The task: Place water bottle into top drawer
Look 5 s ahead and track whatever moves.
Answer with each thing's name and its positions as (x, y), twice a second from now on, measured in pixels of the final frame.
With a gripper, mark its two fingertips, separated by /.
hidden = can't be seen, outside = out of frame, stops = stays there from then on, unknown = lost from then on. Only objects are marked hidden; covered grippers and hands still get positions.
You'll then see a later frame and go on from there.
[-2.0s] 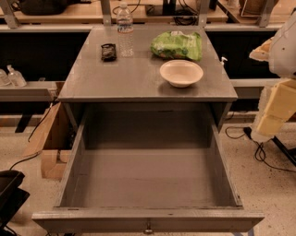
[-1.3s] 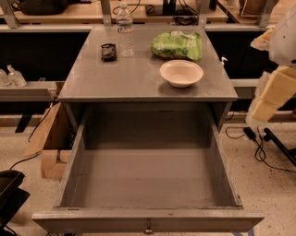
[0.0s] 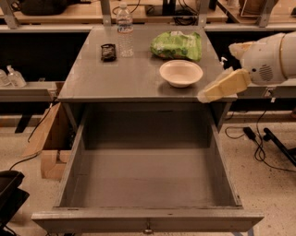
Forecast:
robot gripper: (200, 98)/(230, 48) (193, 93)/(225, 43) (180, 73)/(215, 27) (165, 44)/(201, 7) (160, 35)/(198, 0) (153, 35)/(190, 0) (138, 33)/(176, 1) (125, 27)/(161, 0) (114, 26)/(150, 4) (107, 28)/(141, 9) (105, 30)/(134, 14)

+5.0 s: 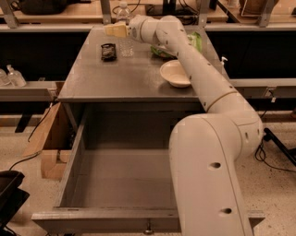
clear plastic water bottle: (125, 31) (122, 31) (121, 29) (119, 24) (117, 20) (127, 30) (137, 40) (137, 61) (134, 79) (131, 100) (128, 125)
robot gripper: (105, 30)/(134, 14) (109, 28)/(122, 20) (109, 25)/(118, 19) (108, 20)/(117, 15) (106, 16)/(116, 11) (115, 26)/(123, 19) (123, 35)/(131, 28) (124, 59)/(130, 49) (121, 79)/(127, 66) (119, 100)/(124, 86) (116, 128)/(120, 112)

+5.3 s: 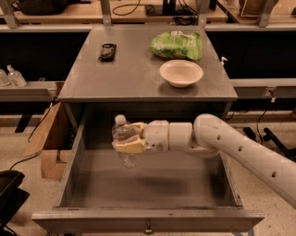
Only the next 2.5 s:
clear plastic water bottle: (125, 142) (128, 148) (129, 153) (129, 151) (128, 152) (128, 154)
robot gripper: (114, 146)/(117, 130) (116, 152)/(120, 136) (117, 156)/(121, 140) (117, 153)/(122, 138) (115, 161)/(127, 132) (114, 169)/(133, 126)

